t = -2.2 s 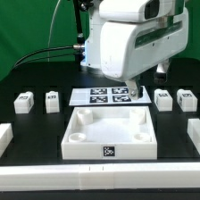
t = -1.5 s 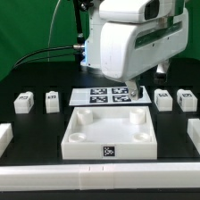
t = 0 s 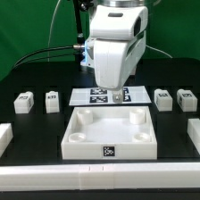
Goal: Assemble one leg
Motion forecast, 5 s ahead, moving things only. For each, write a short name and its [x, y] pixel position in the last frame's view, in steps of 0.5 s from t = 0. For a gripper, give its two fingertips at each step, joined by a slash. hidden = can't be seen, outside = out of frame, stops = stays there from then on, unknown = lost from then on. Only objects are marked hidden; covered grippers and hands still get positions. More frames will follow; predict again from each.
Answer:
white square tabletop: [110, 133] [110, 133] [110, 133] [110, 133] [110, 133] [110, 133] [111, 135] [112, 136] [132, 139] [152, 142] [152, 144]
gripper: [120, 100]/[128, 85] [119, 103]/[118, 87] [109, 113]/[108, 96] [109, 116]/[108, 98] [107, 124]/[106, 105] [105, 124]/[105, 106] [105, 116]/[105, 113] [105, 116]/[105, 114] [115, 118]/[115, 115] [135, 121]/[135, 119] [140, 124]/[140, 122]

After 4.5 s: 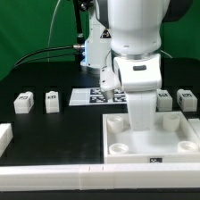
white square tabletop: [152, 142] [152, 144] [152, 146] stops
gripper: [135, 121]/[135, 119] [140, 124]/[140, 122] [140, 129]/[139, 118] [139, 133]/[138, 114] [140, 127]/[140, 108] [136, 110]/[141, 94] [131, 110]/[147, 95] [129, 103]/[158, 96] [154, 99]/[183, 95] [180, 94]/outside [176, 92]/outside

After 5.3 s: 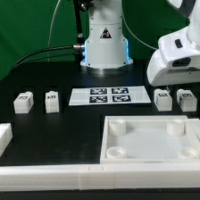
white table leg with tags: [187, 100] [187, 100] [187, 100] [187, 100] [187, 100] [188, 100] [188, 100] [185, 89] [182, 83] [182, 83] [172, 78]
gripper: [174, 91]/outside [177, 92]/outside [179, 95]/outside [179, 102]/outside [176, 104]/outside [181, 104]/[196, 102] [183, 104]/[195, 102] [178, 89]/[191, 88] [177, 83]/[189, 82] [177, 86]/[191, 83] [164, 74]/[178, 72]

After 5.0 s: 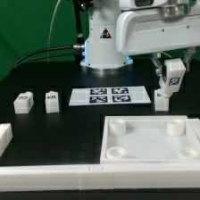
white square tabletop: [152, 147] [152, 147] [152, 147] [152, 147] [152, 147] [152, 147] [152, 147] [152, 147] [151, 147] [149, 147] [148, 147]
white table leg with tags: [172, 78] [168, 78] [185, 92] [190, 99] [195, 106] [197, 113] [191, 117] [192, 120] [192, 127] [189, 128] [186, 129]
gripper: [164, 74]/[178, 72] [161, 75]/[176, 73] [179, 90]/[194, 87] [193, 94]/outside [194, 98]/outside [188, 109]/outside [183, 112]/outside [185, 115]/outside [185, 121]/outside [183, 127]/[198, 124] [179, 127]/[195, 123]

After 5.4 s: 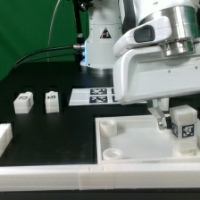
white square tabletop: [146, 147] [146, 147] [146, 147] [146, 147] [146, 147] [146, 147] [147, 146] [151, 145] [153, 144] stops
white table leg with tags: [184, 130] [184, 130] [184, 130] [184, 130] [184, 130] [184, 130] [185, 129] [189, 130] [192, 130] stops
gripper: [171, 128]/outside [169, 128]/outside [166, 126]/outside [171, 126]/outside [171, 128]/outside [170, 129]/outside [178, 126]/[195, 121] [180, 124]/outside [182, 122]/[198, 128] [183, 121]/[196, 129] [177, 118]/outside

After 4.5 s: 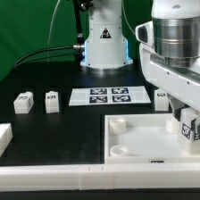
gripper: [183, 121]/[196, 129] [177, 118]/outside [177, 124]/outside [176, 130]/outside [179, 130]/outside [185, 128]/outside [182, 126]/outside [183, 124]/outside [184, 124]/[198, 131] [176, 121]/outside [174, 124]/outside

